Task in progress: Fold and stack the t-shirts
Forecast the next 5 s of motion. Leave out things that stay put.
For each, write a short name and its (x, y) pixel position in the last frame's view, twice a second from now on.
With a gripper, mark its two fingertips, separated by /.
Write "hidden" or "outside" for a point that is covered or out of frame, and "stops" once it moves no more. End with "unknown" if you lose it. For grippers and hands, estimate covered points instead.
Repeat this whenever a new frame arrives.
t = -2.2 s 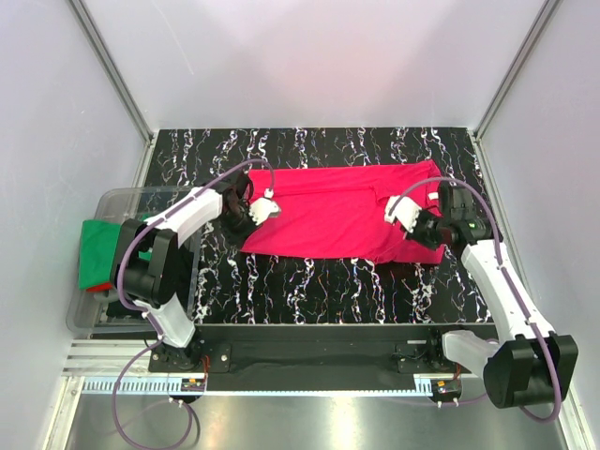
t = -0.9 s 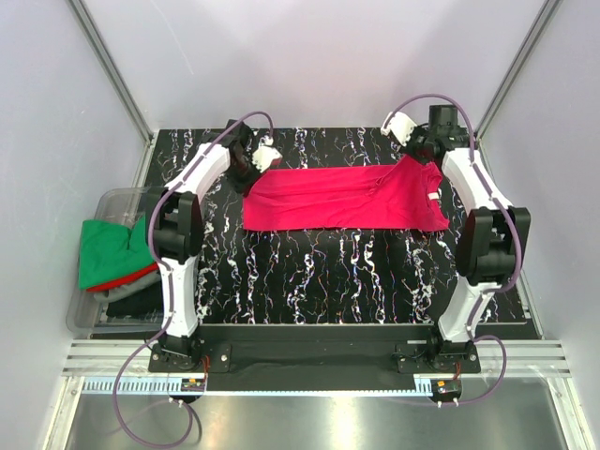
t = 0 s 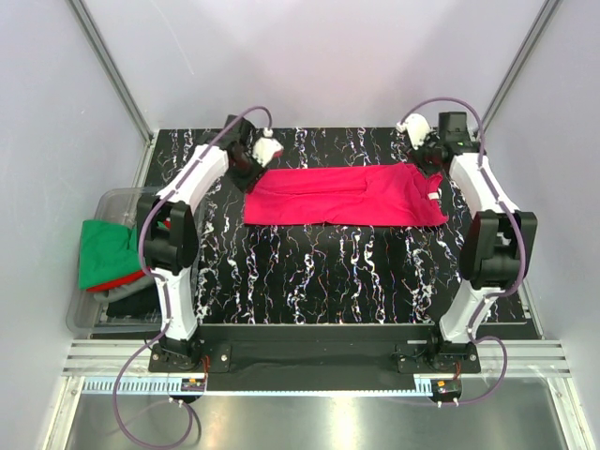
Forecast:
pink-red t-shirt: (347, 195) (347, 195) (347, 195) (347, 195) (347, 195) (347, 196) (347, 196) (348, 197) (349, 197) (349, 202) (349, 207)
robot's left gripper: (245, 186)/(250, 192) (246, 208)/(251, 213) (246, 212)/(251, 217) (246, 212)/(250, 217) (243, 214)/(247, 218) (242, 214)/(246, 219) (237, 202)/(247, 214) (245, 219)/(251, 232) (248, 218)/(253, 230) (250, 220)/(250, 220) (248, 245)/(248, 245)
robot's right gripper: (420, 169)/(428, 162) (432, 200)/(441, 194) (424, 201)/(432, 196) (428, 208)/(428, 208) (440, 208)/(440, 208) (443, 211)/(443, 211) (442, 210)/(447, 208) (441, 180)/(447, 177) (422, 184)/(427, 181) (419, 193)/(424, 190) (407, 191)/(412, 188)

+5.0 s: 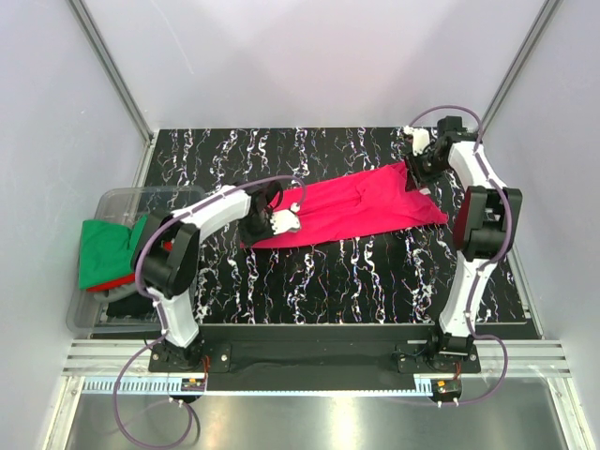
pink-red t-shirt: (349, 207) (344, 214) (336, 218) (331, 222) (331, 222) (332, 219) (332, 219) stops
robot's left gripper: (248, 246)/(248, 246) (257, 260)/(257, 260) (269, 270)/(269, 270) (302, 284)/(303, 289) (301, 274)/(301, 284) (290, 280)/(291, 288) (289, 283)/(291, 291) (286, 283)/(287, 291) (299, 260)/(300, 269) (293, 277)/(294, 285) (300, 283)/(301, 291)
robot's right gripper: (406, 190)/(412, 188) (391, 186)/(395, 183) (384, 177)/(387, 176) (362, 169)/(365, 167) (365, 154)/(369, 151) (394, 172)/(398, 170) (391, 176)/(394, 174) (382, 164)/(386, 161) (379, 157)/(384, 154) (372, 173)/(377, 170) (366, 180)/(372, 178)

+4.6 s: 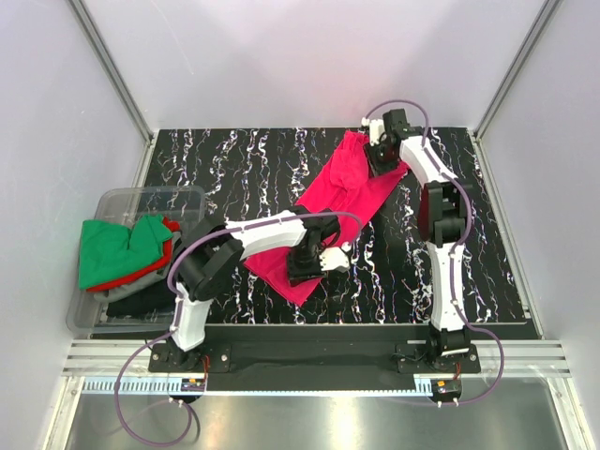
pink-red t-shirt: (326, 217) (327, 220) (324, 220) (321, 219) (321, 219) (321, 219) (321, 219) (321, 219) (321, 216) (323, 196) (323, 187)
robot's left gripper: (293, 278)/(294, 286) (302, 284)/(303, 292) (321, 287)/(321, 295) (332, 287)/(332, 297) (317, 237)/(323, 257) (264, 281)/(280, 281) (280, 290)/(293, 287) (282, 294)/(290, 292) (285, 292)/(285, 292) (293, 240)/(293, 240) (295, 205)/(295, 205)
robot's right gripper: (371, 177)/(376, 175) (365, 179)/(370, 177) (344, 172)/(349, 168) (332, 170)/(338, 165) (349, 156)/(361, 153) (359, 285)/(371, 291) (350, 298)/(363, 303) (343, 296)/(354, 301) (344, 295)/(344, 295) (356, 250)/(356, 250) (352, 209)/(352, 209)

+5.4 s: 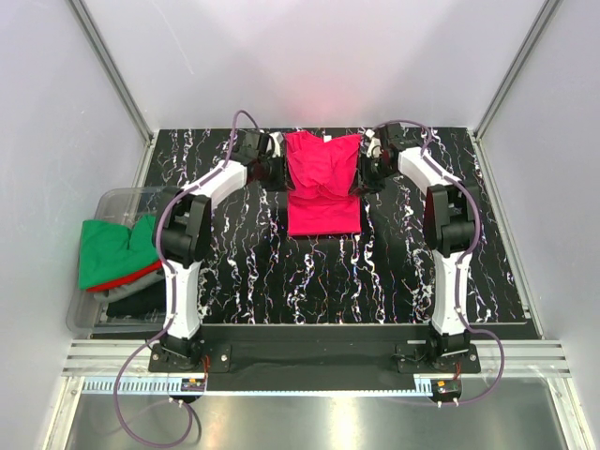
robot's left gripper: (287, 189)/(294, 188) (281, 211)/(295, 208) (284, 239)/(296, 234) (290, 235)/(296, 232) (293, 234)/(293, 234) (293, 206)/(293, 206) (297, 211)/(297, 211) (301, 172)/(301, 172) (297, 163)/(308, 162) (307, 193)/(315, 191) (309, 204)/(317, 201)
robot's right gripper: (350, 193)/(356, 195) (365, 208)/(376, 211) (359, 232)/(368, 236) (356, 228)/(362, 232) (356, 230)/(356, 230) (362, 220)/(362, 220) (369, 222)/(369, 222) (371, 172)/(371, 172) (364, 155)/(375, 160) (361, 178)/(372, 185) (353, 181)/(361, 187)

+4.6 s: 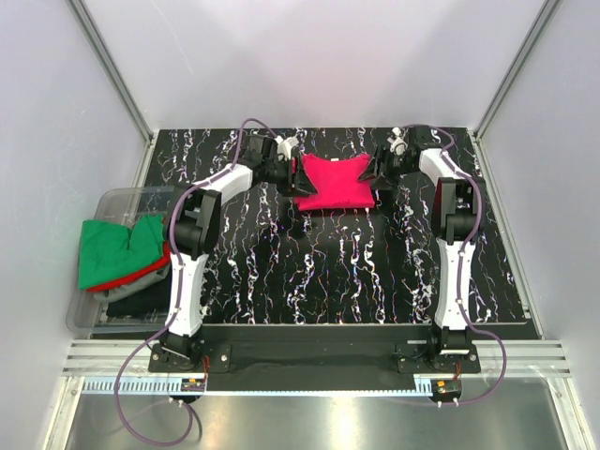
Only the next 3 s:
pink-red t-shirt: (333, 183) (333, 183) (349, 179) (426, 157) (434, 152) (439, 148) (444, 149)
robot's left gripper: (308, 195)/(316, 192) (309, 205)/(316, 202) (303, 199)/(312, 198) (286, 186)/(296, 189) (280, 191)/(291, 196) (286, 193)/(296, 199) (275, 180)/(292, 190)
robot's right gripper: (360, 181)/(371, 188) (352, 186)/(355, 188) (367, 184)/(367, 184) (447, 150)/(447, 150) (454, 156)/(454, 156) (467, 145)/(467, 145) (460, 141)/(485, 146)

